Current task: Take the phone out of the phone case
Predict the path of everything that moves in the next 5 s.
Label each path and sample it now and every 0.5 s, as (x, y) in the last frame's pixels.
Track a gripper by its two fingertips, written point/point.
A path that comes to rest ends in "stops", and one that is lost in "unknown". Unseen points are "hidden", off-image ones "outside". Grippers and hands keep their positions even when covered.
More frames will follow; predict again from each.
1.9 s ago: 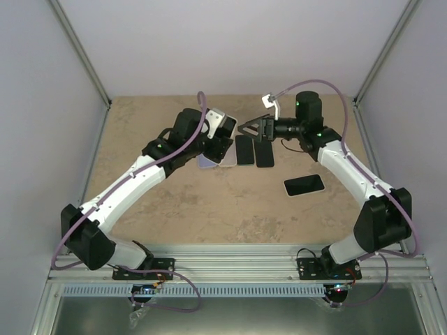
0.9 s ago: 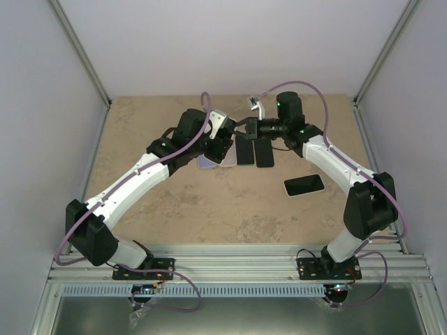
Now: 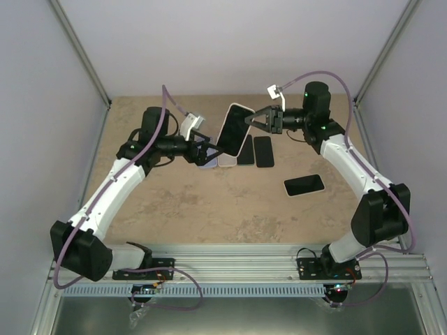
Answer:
black phone: (235, 130) (233, 136) (233, 139) (235, 138) (237, 137) stops
cream phone case: (235, 130) (233, 136) (233, 139) (235, 138) (237, 137) stops
robot's left gripper: (210, 140)/(223, 151) (220, 148)/(223, 154) (223, 150)/(224, 151) (224, 149)/(225, 150) (224, 148)/(225, 153) (219, 158)/(221, 164) (220, 157)/(221, 163) (220, 155)/(221, 160) (220, 154)/(221, 156) stops
robot's right gripper: (245, 120)/(246, 119) (243, 127)/(243, 126) (242, 128)/(241, 127) (239, 129)/(239, 128) (238, 130)/(238, 129) (248, 125)/(247, 125) (249, 126)/(248, 125) (249, 126)/(248, 125) (250, 125)/(249, 124) (249, 126)/(249, 125) (247, 128)/(246, 127)

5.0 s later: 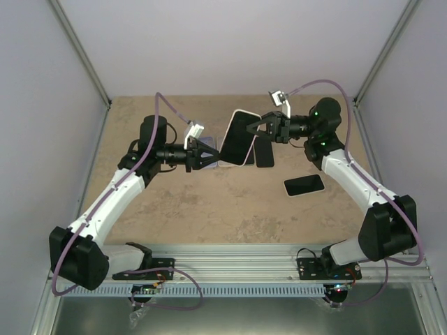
black phone: (240, 137) (237, 142) (234, 145) (230, 150) (227, 155) (227, 151) (224, 142) (218, 137) (215, 136) stops
cream phone case: (240, 137) (237, 142) (234, 145) (230, 150) (227, 155) (227, 151) (224, 142) (218, 137) (215, 136) stops
robot's left gripper: (221, 154)/(222, 156) (222, 159)/(222, 161) (222, 160)/(222, 162) (223, 159)/(223, 161) (224, 161)/(224, 162) (226, 155)/(226, 156) (223, 147)/(223, 147) (215, 143)/(216, 143) (213, 141)/(214, 140) stops
robot's right gripper: (246, 129)/(246, 128) (244, 132)/(243, 131) (240, 136)/(239, 135) (234, 141)/(234, 140) (231, 148)/(230, 147) (235, 141)/(235, 139) (244, 133)/(248, 127) (230, 143)/(241, 126) (214, 155)/(225, 134) (208, 157)/(217, 138) (210, 151)/(218, 135)

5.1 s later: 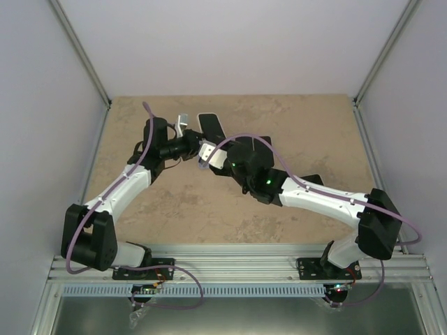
black phone: (214, 135) (213, 132) (213, 132) (212, 130) (233, 110) (265, 109) (290, 124) (289, 133) (286, 140) (284, 145) (286, 147)
cream phone case: (214, 135) (213, 132) (212, 132) (210, 133) (205, 132) (203, 133) stops
robot's left gripper: (212, 140)/(213, 139) (211, 137)/(212, 135) (210, 136)/(211, 135) (208, 137)/(209, 136) (204, 139)/(205, 138) (202, 140)/(203, 139) stops
robot's right gripper: (211, 151)/(218, 136) (212, 146)/(215, 140) (214, 141)/(215, 138) (218, 134)/(219, 132) (240, 116)/(242, 114) (279, 118)/(281, 117) (297, 131)/(299, 129) (294, 141)/(296, 139) (293, 146)/(294, 144) (290, 149)/(291, 148) (286, 153)/(288, 150)

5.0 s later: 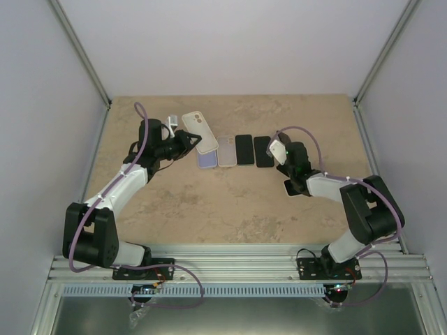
cream phone case: (200, 133) (200, 133) (199, 132) (197, 131) (196, 131) (196, 131) (197, 133) (191, 139) (184, 146) (185, 152) (185, 152)
robot's left gripper: (199, 139)/(200, 138) (199, 139)/(200, 138) (198, 139)/(199, 137) (196, 138)/(197, 137) (196, 138)/(197, 137) (195, 138)/(196, 137) (196, 139)/(197, 138) (192, 144)/(194, 144) (181, 156)/(182, 155) stops
robot's right gripper: (286, 154)/(288, 151) (282, 159)/(285, 155) (280, 140)/(293, 132) (289, 143)/(305, 140) (288, 147)/(301, 146) (286, 150)/(296, 150) (283, 153)/(292, 153) (287, 146)/(300, 143) (291, 149)/(307, 143) (291, 153)/(307, 145) (290, 155)/(306, 148)

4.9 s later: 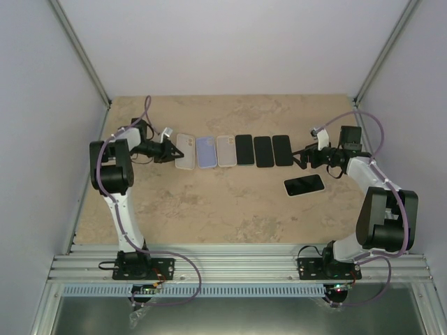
phone in white case: (304, 185) (304, 185) (304, 185) (304, 185) (304, 185) (304, 185) (304, 185) (304, 185) (303, 185) (299, 188) (281, 186)
robot's left gripper: (182, 156)/(183, 156) (183, 157)/(183, 157) (186, 157)/(187, 156) (182, 156)/(189, 153) (166, 147)/(184, 143) (174, 146)/(192, 146) (188, 148)/(203, 150) (193, 151)/(206, 153) (193, 151)/(206, 153) (188, 144)/(203, 149) (180, 127)/(199, 135)
robot's right gripper: (290, 156)/(306, 148) (290, 155)/(306, 148) (290, 155)/(306, 148) (290, 155)/(306, 148) (293, 153)/(309, 142) (299, 174)/(309, 153) (303, 193)/(303, 170) (306, 197)/(304, 175) (305, 196)/(302, 177) (303, 197)/(299, 178) (286, 197)/(278, 176)

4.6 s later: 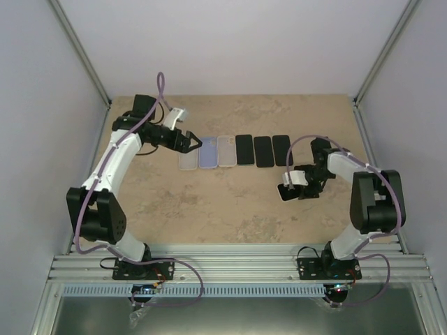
phone in white case: (298, 189) (275, 185) (261, 181) (254, 180) (251, 178) (248, 176) (244, 161) (238, 141) (234, 131) stops
robot's left gripper: (185, 139)/(202, 144) (184, 130)/(201, 138) (218, 164)/(227, 172) (235, 182)/(240, 187) (240, 188)/(241, 190) (239, 186)/(239, 187) (231, 175)/(232, 177) (228, 154)/(229, 156) (230, 150)/(231, 151) stops
robot's right gripper: (299, 199)/(294, 179) (282, 195)/(272, 174) (268, 189)/(257, 168) (261, 189)/(249, 168) (257, 187)/(245, 165) (256, 185)/(247, 157) (267, 167)/(273, 133) (269, 141)/(272, 117) (265, 134)/(265, 121) (251, 127)/(249, 123) (242, 128)/(241, 126)

